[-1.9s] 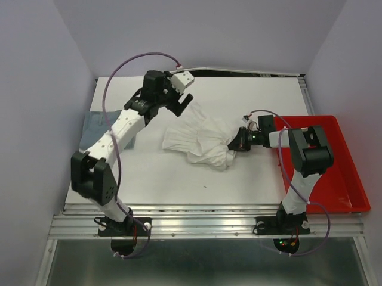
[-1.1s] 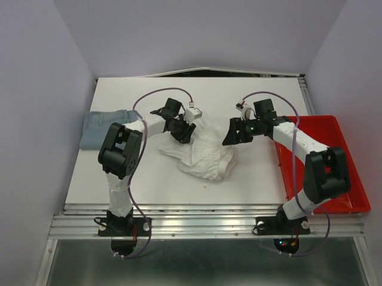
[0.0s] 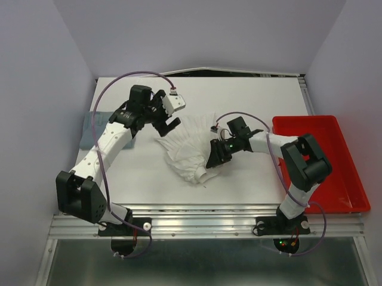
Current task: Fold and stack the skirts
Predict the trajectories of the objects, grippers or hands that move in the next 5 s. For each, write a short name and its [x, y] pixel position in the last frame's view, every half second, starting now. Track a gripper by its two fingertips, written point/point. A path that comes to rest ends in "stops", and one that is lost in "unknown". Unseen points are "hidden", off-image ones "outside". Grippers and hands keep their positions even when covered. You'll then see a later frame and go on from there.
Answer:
robot's left gripper: [166, 109]/[175, 127] [172, 154]/[174, 175] [194, 171]/[191, 190] [198, 165]/[197, 183] [197, 164]/[195, 180] [196, 165]/[194, 181] [196, 167]/[196, 186] [198, 165]/[198, 172] [193, 164]/[192, 183] [195, 176]/[193, 196] [195, 175]/[195, 180]
robot's right gripper: [206, 167]/[210, 166] [199, 144]/[203, 141] [194, 156]/[197, 155] [194, 157]/[196, 156] [193, 157]/[196, 157] [194, 159]/[196, 158] [196, 160]/[198, 159] [195, 160]/[197, 160] stops

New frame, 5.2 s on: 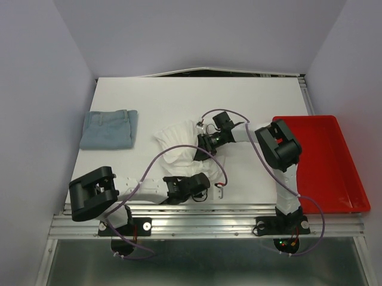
white skirt: [189, 152] [191, 160] [190, 160] [190, 161] [190, 162] [191, 162] [191, 158] [190, 156] [188, 144] stops
robot's left gripper: [193, 181]/[193, 182] [194, 193]/[194, 194] [196, 168]/[196, 169] [187, 147]/[187, 148] [189, 148]/[189, 149] [190, 137]/[193, 146] [181, 130]/[187, 136] [180, 153]/[185, 153] [165, 122]/[178, 127] [147, 146]/[158, 137] [150, 148]/[162, 138]
robot's right gripper: [194, 162]/[197, 161] [195, 126]/[200, 125] [187, 152]/[189, 152] [190, 157]/[191, 157] [193, 147]/[196, 146] [214, 125]/[220, 125] [196, 154]/[200, 153] [200, 163]/[204, 162] [198, 144]/[207, 139] [176, 158]/[185, 143] [184, 151]/[185, 149]

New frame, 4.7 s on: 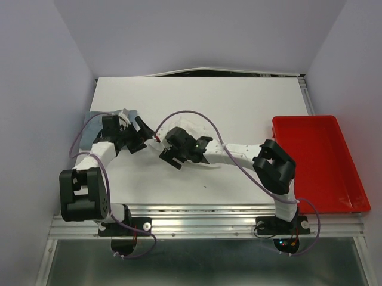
white skirt: [188, 144] [190, 142] [193, 146] [194, 147] [178, 131] [147, 123] [125, 120] [119, 122] [115, 125] stops
robot's left gripper: [146, 145]/[158, 135] [159, 151]/[170, 142] [169, 144]/[180, 135] [178, 145]/[183, 141] [169, 127]/[169, 126] [133, 118]/[135, 117] [109, 113]/[110, 113] [100, 119]/[101, 119] [82, 126]/[99, 123] [53, 111]/[76, 109] [97, 111]/[117, 115]
robot's right gripper: [176, 158]/[185, 142] [184, 149]/[185, 148] [184, 153]/[185, 152] [183, 154]/[184, 153] [184, 155]/[194, 139] [197, 147]/[211, 134] [197, 150]/[210, 137] [198, 156]/[211, 143] [198, 157]/[210, 144] [198, 156]/[210, 142] [209, 142]/[224, 132]

